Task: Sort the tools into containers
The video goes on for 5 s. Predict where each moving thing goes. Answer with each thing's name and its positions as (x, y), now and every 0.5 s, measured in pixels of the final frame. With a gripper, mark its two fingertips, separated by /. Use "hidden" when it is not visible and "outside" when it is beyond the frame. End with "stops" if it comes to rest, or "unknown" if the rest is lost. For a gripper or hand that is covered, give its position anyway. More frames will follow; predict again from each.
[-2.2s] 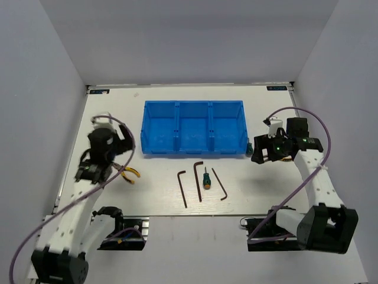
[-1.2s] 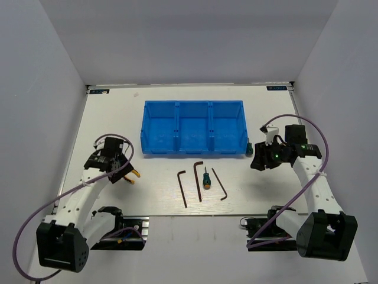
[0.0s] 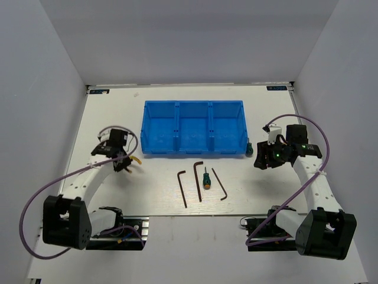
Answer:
yellow-handled combination pliers: (128, 161) (148, 121) (165, 127) (165, 136) stops
robot's left gripper: (123, 166)/(125, 165) (151, 120)/(153, 120) (156, 123)/(166, 123) (155, 118)/(166, 119) (152, 141)/(163, 141) stops
robot's right gripper: (255, 165)/(265, 162) (262, 164)/(262, 164) (265, 161)/(274, 160) (272, 156)/(282, 154) (280, 157)/(288, 152) (276, 162)/(283, 157) (277, 158)/(283, 150) (285, 149)/(287, 139) (281, 161)/(280, 152) (281, 161)/(280, 157) (280, 163)/(280, 161)

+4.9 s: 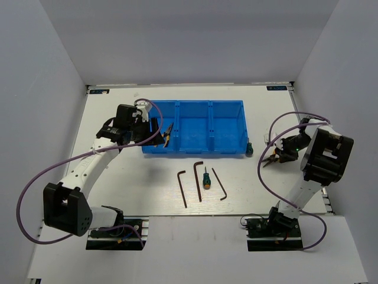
yellow-handled needle-nose pliers: (277, 156) (267, 153) (234, 135) (180, 116) (158, 121) (152, 127) (157, 135) stops
robot's left gripper: (153, 142)/(164, 141) (153, 142)/(164, 142) (145, 135)/(157, 135) (135, 147)/(146, 144) (134, 153)/(144, 150) (132, 160)/(143, 157) (143, 165)/(151, 163) (161, 176)/(165, 176) (167, 182)/(176, 182) (175, 180)/(184, 180) (183, 181)/(183, 181)
robot's right gripper: (281, 162)/(281, 161) (276, 156)/(276, 154) (237, 139)/(237, 137) (180, 111)/(180, 109) (162, 126)/(162, 124) (158, 128)/(158, 122) (165, 117)/(165, 117) (221, 135)/(222, 133) (249, 150)/(260, 147) (254, 150)/(265, 150) (257, 148)/(267, 150)

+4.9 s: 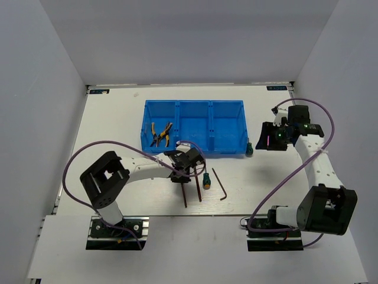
medium hex key: (182, 188) (182, 190) (196, 148) (194, 127) (195, 133) stops
thin hex key: (220, 185) (220, 185) (220, 185) (220, 185) (220, 185) (220, 185) (220, 185) (222, 181) (227, 183) (216, 163) (199, 133)
robot's left gripper: (181, 180)/(183, 181) (184, 181)/(184, 182) (197, 140)/(198, 140) (194, 116)/(194, 116) (185, 117)/(195, 117) (173, 145)/(183, 146) (165, 167)/(176, 167) (175, 172)/(185, 173) (187, 177)/(197, 179) (191, 173)/(201, 174) (186, 172)/(197, 172)
robot's right gripper: (257, 147)/(267, 148) (257, 153)/(266, 154) (255, 163)/(255, 163) (257, 165)/(258, 165) (243, 178)/(247, 173) (227, 190)/(231, 183) (219, 185)/(224, 180) (220, 177)/(220, 177) (224, 179)/(224, 179) (214, 159)/(214, 159) (195, 127)/(195, 127)

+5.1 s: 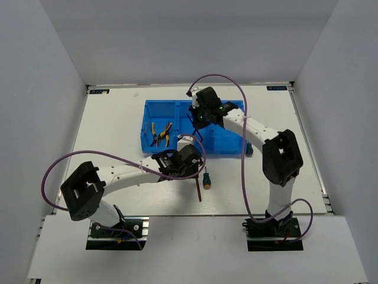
large hex key: (197, 180) (197, 180) (198, 180) (195, 177) (196, 145) (191, 131) stops
stubby dark green screwdriver: (249, 149) (249, 149) (249, 149) (249, 149) (249, 149) (249, 149) (249, 149) (250, 148) (265, 132) (246, 127) (229, 139)
robot's left gripper: (186, 172)/(197, 172) (191, 174)/(199, 175) (196, 172)/(200, 172) (194, 174)/(194, 174) (195, 132)/(195, 132) (186, 117)/(193, 117) (183, 126)/(193, 128) (192, 164)/(205, 169) (203, 170)/(218, 176) (202, 178)/(216, 183) (202, 180)/(212, 183)
robot's right gripper: (194, 125)/(194, 125) (205, 118)/(210, 117) (240, 141)/(245, 141) (251, 148)/(262, 149) (257, 150)/(268, 152) (252, 145)/(263, 147) (248, 143)/(258, 145) (247, 151)/(253, 151) (264, 137)/(271, 137) (234, 123)/(240, 122) (230, 126)/(239, 123)

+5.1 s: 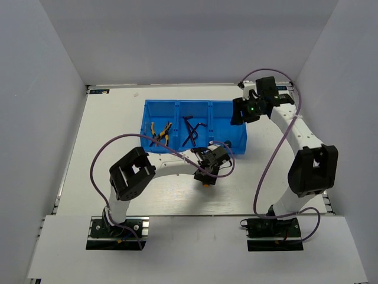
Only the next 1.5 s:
green screwdriver with orange cap: (206, 178) (215, 169) hidden hidden
robot's left gripper: (204, 180)/(211, 183) (213, 171)/(220, 173) (230, 132)/(238, 134) (220, 132)/(233, 136)
robot's right gripper: (231, 123)/(241, 120) (258, 131)/(264, 131) (266, 153)/(277, 153) (262, 157)/(274, 158)

